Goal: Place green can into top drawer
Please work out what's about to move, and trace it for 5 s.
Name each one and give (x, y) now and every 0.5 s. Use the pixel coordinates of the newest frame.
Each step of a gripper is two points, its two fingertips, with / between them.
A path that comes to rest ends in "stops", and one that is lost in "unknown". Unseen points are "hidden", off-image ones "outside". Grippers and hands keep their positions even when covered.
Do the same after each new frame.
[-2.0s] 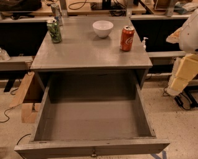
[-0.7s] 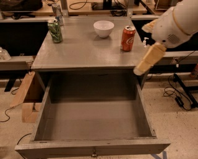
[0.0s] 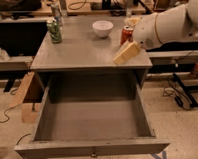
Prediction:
robot gripper with yellow fingers: (114, 63)/(125, 21) (109, 60)/(123, 17) (103, 55)/(118, 14) (92, 47)/(108, 11) (77, 39)/(95, 9) (64, 37)/(84, 10) (60, 36)/(81, 11) (55, 34)/(78, 10) (48, 30)/(73, 10) (44, 30)/(69, 12) (39, 30)/(65, 14)

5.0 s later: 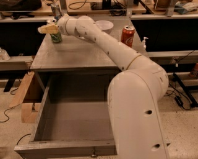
green can: (54, 31) (54, 31) (53, 31) (52, 31) (50, 32) (50, 30) (52, 23) (60, 30) (74, 44) (76, 51) (74, 64)
robot gripper with yellow fingers: (39, 30)/(65, 14) (40, 28)/(57, 17) (42, 26)/(49, 20) (41, 26)/(48, 20) (39, 26)/(47, 20) (39, 24)/(47, 18) (40, 18)/(49, 10) (49, 26)/(58, 16) (63, 42)/(72, 29) (66, 51)/(73, 37) (65, 64)/(71, 50)

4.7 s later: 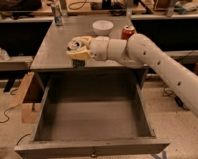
green can: (76, 54) (73, 69) (70, 84) (73, 89) (77, 94) (80, 98) (81, 101) (82, 102) (81, 102) (82, 102) (83, 103)
robot gripper with yellow fingers: (67, 54)/(74, 39) (64, 70)/(70, 55) (61, 86)/(66, 71) (65, 91)/(69, 77) (69, 97)/(73, 82) (72, 101)/(75, 87) (74, 104)/(77, 89) (74, 105)/(77, 91) (73, 105)/(76, 90) (74, 111)/(79, 85) (78, 119)/(84, 82)

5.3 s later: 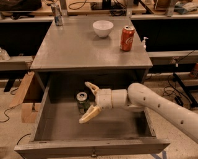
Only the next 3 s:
robot gripper with yellow fingers: (80, 122)/(85, 83) (88, 122)/(91, 79) (96, 108)/(101, 62) (103, 88)/(112, 39) (110, 78)/(121, 20) (112, 77)/(123, 20) (124, 75)/(130, 15)

